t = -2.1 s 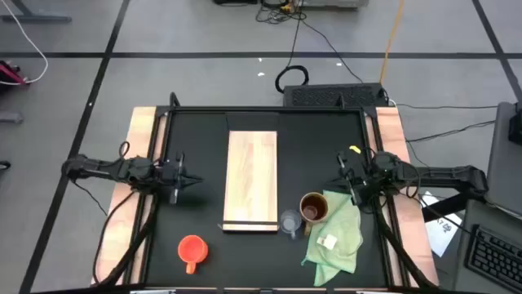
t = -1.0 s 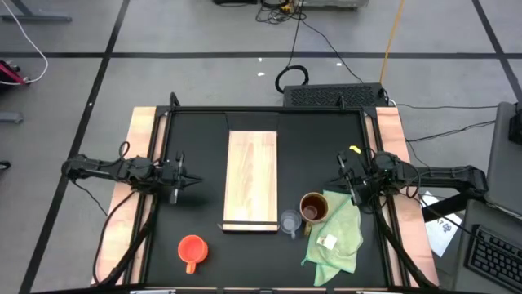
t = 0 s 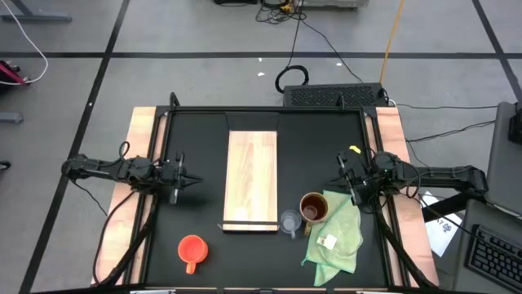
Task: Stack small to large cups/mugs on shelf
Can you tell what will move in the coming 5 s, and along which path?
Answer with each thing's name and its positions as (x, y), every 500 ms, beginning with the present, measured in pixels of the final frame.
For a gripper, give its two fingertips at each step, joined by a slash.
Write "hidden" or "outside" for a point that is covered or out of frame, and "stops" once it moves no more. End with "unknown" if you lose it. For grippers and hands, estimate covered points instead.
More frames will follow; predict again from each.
left gripper: (203, 180)/(203, 179) (203, 180)/(203, 179) (203, 180)/(203, 179) (202, 179)/(202, 178) (199, 180)/(199, 178) (194, 181)/(194, 180) (191, 182)/(191, 180) (190, 182)/(190, 180) stops
right gripper: (323, 184)/(324, 186) (323, 184)/(324, 186) (323, 184)/(324, 186) (323, 184)/(324, 186) (323, 184)/(324, 186) (323, 184)/(324, 186) (323, 183)/(324, 185) (324, 181)/(324, 183) (325, 176)/(326, 181) (324, 169)/(325, 180) (310, 166)/(314, 182)

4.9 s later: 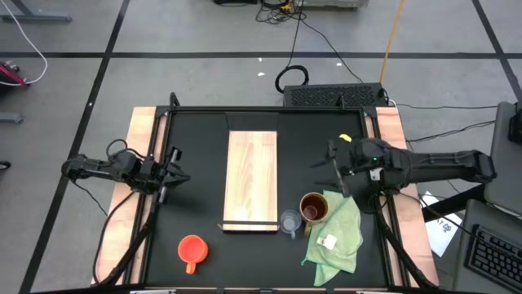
right gripper: (310, 167)/(314, 183) (308, 163)/(312, 180) (308, 166)/(312, 182) (303, 167)/(307, 183) (307, 166)/(308, 182) (320, 168)/(321, 183) (317, 172)/(320, 186) (314, 174)/(318, 188) stops

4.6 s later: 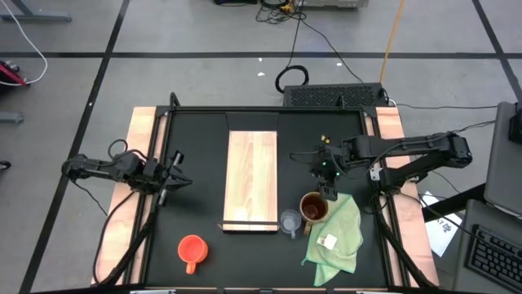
brown ceramic mug: (313, 210) (313, 210) (313, 210) (313, 210) (313, 210) (313, 210) (313, 210) (314, 209) (313, 204) (306, 188) (293, 176)
right gripper: (312, 176)/(316, 189) (312, 177)/(318, 190) (313, 178)/(320, 190) (311, 179)/(319, 191) (310, 183)/(318, 195) (311, 188)/(319, 201) (311, 192)/(320, 204) (313, 194)/(318, 201) (313, 191)/(315, 195) (308, 174)/(310, 178) (294, 162)/(297, 166)

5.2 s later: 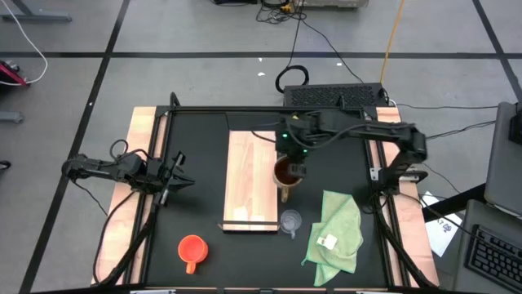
brown ceramic mug: (287, 174) (274, 178) (264, 184) (259, 193) (255, 199) stops
right gripper: (287, 159)/(290, 163) (274, 163)/(277, 167) (264, 169)/(267, 173) (259, 178)/(261, 182) (255, 185)/(258, 189) (253, 187)/(256, 191) (252, 188)/(256, 194) (252, 183)/(259, 196) (264, 180)/(272, 190) (276, 177)/(285, 184) (287, 179)/(294, 183)

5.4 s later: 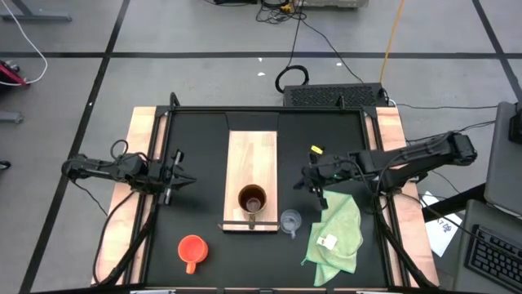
left gripper: (197, 180)/(197, 179) (197, 180)/(197, 179) (197, 186)/(197, 185) (192, 187)/(192, 186) (192, 188)/(192, 186) (193, 205)/(195, 201) (187, 225)/(193, 219) (184, 238)/(195, 231) (180, 246)/(193, 239) (180, 249)/(192, 243) (182, 249)/(191, 245)
right gripper: (293, 187)/(297, 189) (294, 189)/(297, 191) (294, 189)/(297, 191) (299, 188)/(301, 190) (309, 184)/(310, 187) (313, 180)/(314, 183) stops

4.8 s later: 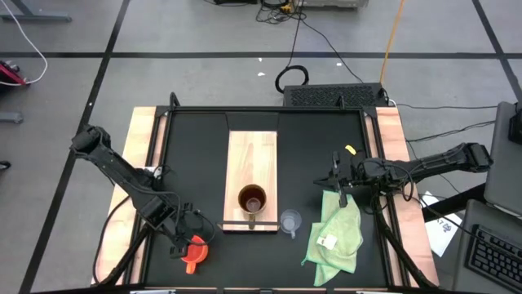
orange mug: (193, 252) (192, 253) (191, 244) (192, 222) (193, 205) (210, 180) (227, 154) (243, 150) (247, 156) (248, 163) (250, 164)
left gripper: (180, 250)/(193, 244) (184, 248)/(188, 246) (183, 236)/(187, 234) (187, 208)/(189, 205) (187, 190)/(189, 187) (204, 166)/(206, 163) (222, 141)/(223, 139) (240, 138)/(243, 135) (245, 144)/(249, 142) (245, 152)/(248, 150) (247, 154)/(250, 152)

